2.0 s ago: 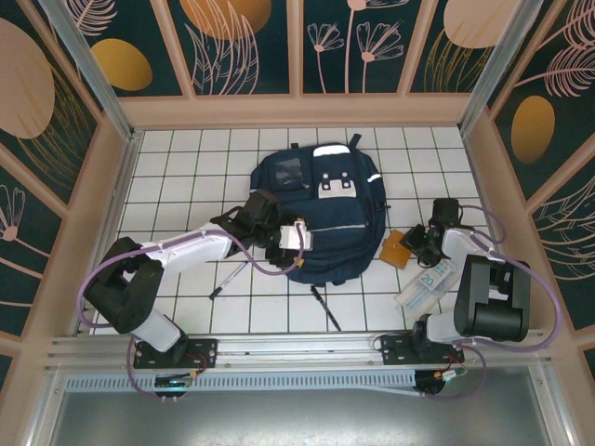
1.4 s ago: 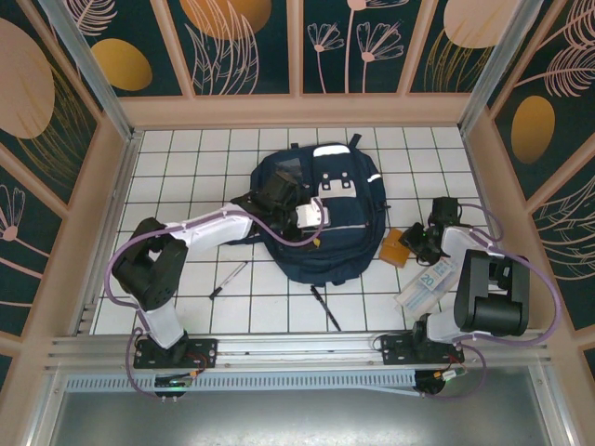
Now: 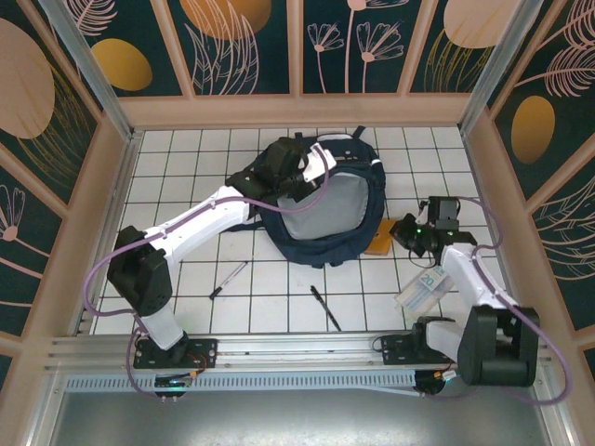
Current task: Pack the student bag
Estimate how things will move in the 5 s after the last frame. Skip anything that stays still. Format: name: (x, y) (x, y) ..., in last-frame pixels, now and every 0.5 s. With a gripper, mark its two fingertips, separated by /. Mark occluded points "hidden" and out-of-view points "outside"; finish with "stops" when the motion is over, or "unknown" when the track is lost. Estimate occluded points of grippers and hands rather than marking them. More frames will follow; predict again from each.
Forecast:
small orange wallet: (380, 236) (369, 209) (354, 191) (339, 174) (333, 158) (332, 156) (328, 158) (324, 160) stops
clear plastic stationery pouch: (430, 284) (430, 284) (430, 284) (430, 284) (430, 284) (430, 286) (428, 285) (426, 283) (412, 266) (399, 249) (399, 249)
robot's left gripper: (313, 170)/(313, 170) (317, 160)/(317, 160) (325, 157)/(325, 157) (327, 155)/(327, 155) (322, 149)/(322, 149) (322, 151)/(322, 151) (313, 159)/(313, 159) (306, 158)/(306, 158) (306, 161)/(306, 161) (301, 160)/(301, 160) (301, 161)/(301, 161)
robot's right gripper: (391, 232)/(391, 232) (382, 203)/(382, 203) (351, 186)/(351, 186) (334, 159)/(335, 169) (376, 164)/(381, 179) (425, 246)/(435, 269) (403, 223)/(413, 238) (430, 253)/(443, 275) (419, 252)/(426, 264) (415, 225)/(425, 241) (388, 240)/(414, 260)

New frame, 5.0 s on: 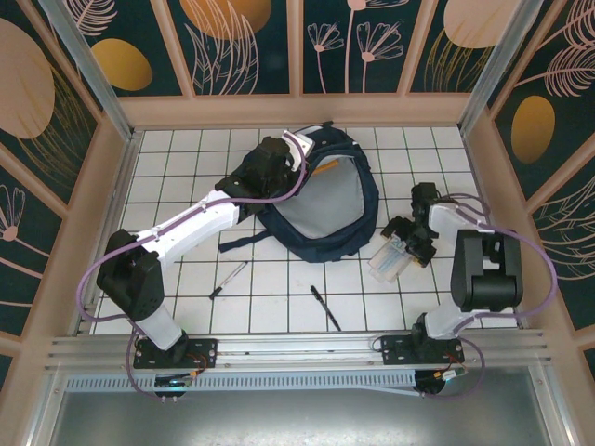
clear plastic stationery pouch: (399, 249) (400, 250) (393, 240) (362, 215) (320, 195) (297, 189) (297, 189) (308, 192) hidden hidden hidden
robot's left gripper: (301, 161)/(301, 161) (301, 162)/(301, 162) (303, 163)/(303, 163) (306, 160)/(306, 160) (308, 159)/(308, 159) (307, 155)/(307, 155) (306, 153)/(306, 153) (299, 158)/(299, 158) (295, 159)/(295, 159) (247, 151)/(281, 161) (242, 173)/(273, 176)
robot's right gripper: (388, 240)/(414, 260) (392, 245)/(412, 259) (398, 237)/(410, 248) (344, 204)/(354, 215) (315, 186)/(321, 198) (297, 175)/(303, 186) (290, 172)/(300, 185) (313, 192)/(332, 205) (340, 221)/(362, 228) (306, 279)/(323, 275) (304, 230)/(321, 230)

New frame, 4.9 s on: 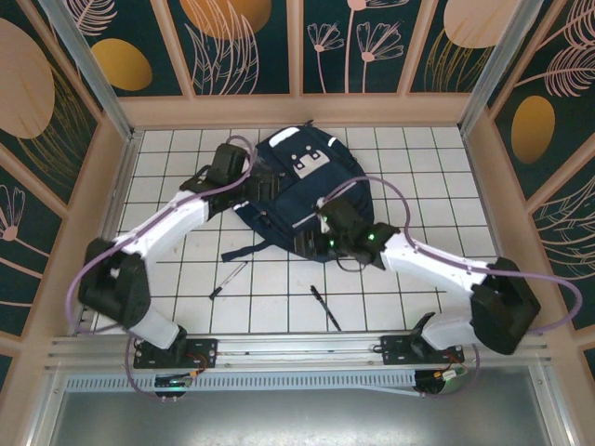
navy blue backpack: (306, 191) (308, 187) (310, 182) (311, 179) (314, 177) (314, 182) stops
robot's left gripper: (239, 180)/(270, 183) (248, 184)/(275, 190) (253, 175)/(275, 194) (266, 192)/(273, 216) (280, 200)/(280, 200) (285, 208)/(285, 208) stops
robot's right gripper: (300, 245)/(318, 242) (338, 204)/(348, 207) (339, 188)/(351, 192) (315, 214)/(326, 219) (323, 214)/(334, 217) (301, 209)/(313, 211) (305, 208)/(312, 210) (329, 207)/(329, 207) (310, 211)/(317, 212) (306, 215)/(315, 216) (319, 215)/(319, 215)

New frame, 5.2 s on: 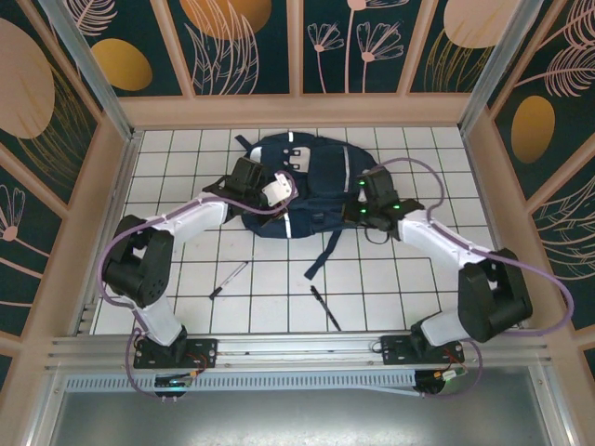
navy blue backpack: (312, 184) (311, 183) (322, 183) (319, 185) (315, 184) (310, 181) (307, 180) (307, 181) (306, 183) (304, 188) (301, 190)
robot's left gripper: (284, 207)/(284, 207) (254, 172)/(267, 186) (249, 180)/(268, 174) (282, 210)/(293, 203) (278, 196)/(278, 196) (257, 170)/(267, 169) (254, 206)/(272, 197) (257, 204)/(260, 202) (265, 210)/(282, 197) (262, 224)/(278, 207) (253, 232)/(268, 212)
robot's right gripper: (347, 212)/(347, 212) (355, 221)/(355, 221) (313, 232)/(313, 232) (296, 236)/(296, 236) (324, 231)/(324, 231) (329, 226)/(329, 226) (298, 228)/(298, 228) (302, 231)/(302, 231) (303, 230)/(303, 230) (291, 238)/(291, 238) (280, 237)/(280, 237)

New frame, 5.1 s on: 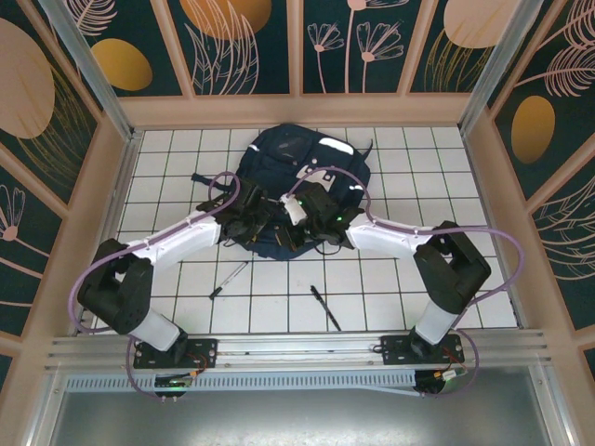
robot's left gripper: (255, 234)/(269, 215) (250, 213)/(250, 213) (245, 203)/(245, 203) (259, 204)/(263, 202) (261, 178)/(275, 177) (306, 197)/(321, 197) (304, 195)/(319, 194) (296, 195)/(311, 194) (299, 198)/(314, 198) (291, 211)/(307, 212) (256, 206)/(271, 200)
robot's right gripper: (279, 238)/(279, 238) (290, 240)/(290, 240) (330, 216)/(330, 216) (343, 203)/(347, 203) (365, 204)/(380, 205) (381, 184)/(405, 190) (347, 189)/(358, 197) (333, 196)/(342, 201) (329, 196)/(337, 200) (321, 200)/(330, 201) (312, 212)/(322, 208)

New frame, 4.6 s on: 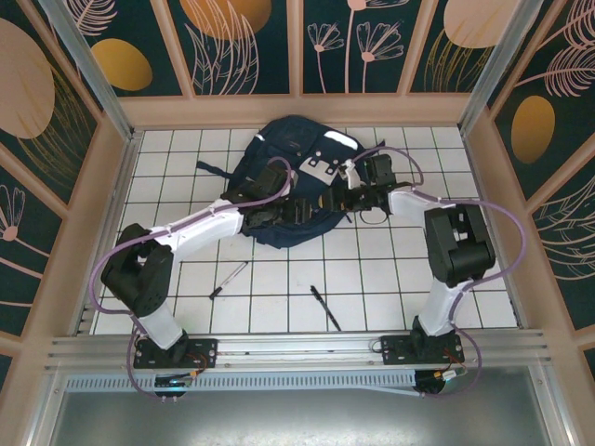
robot's left gripper: (288, 210)/(304, 211) (256, 206)/(271, 201) (255, 211)/(270, 205) (256, 214)/(270, 207) (259, 213)/(273, 206) (261, 214)/(274, 206) (264, 216)/(276, 208) (262, 209)/(274, 201) (282, 219)/(296, 216) (282, 226)/(296, 227) (291, 229)/(291, 229)
robot's right gripper: (319, 203)/(329, 203) (311, 214)/(320, 209) (313, 213)/(323, 206) (306, 219)/(316, 210) (299, 233)/(307, 224) (306, 222)/(316, 214) (294, 233)/(303, 226) (287, 237)/(296, 231) (310, 206)/(325, 210) (305, 206)/(311, 210) (309, 208)/(310, 209)

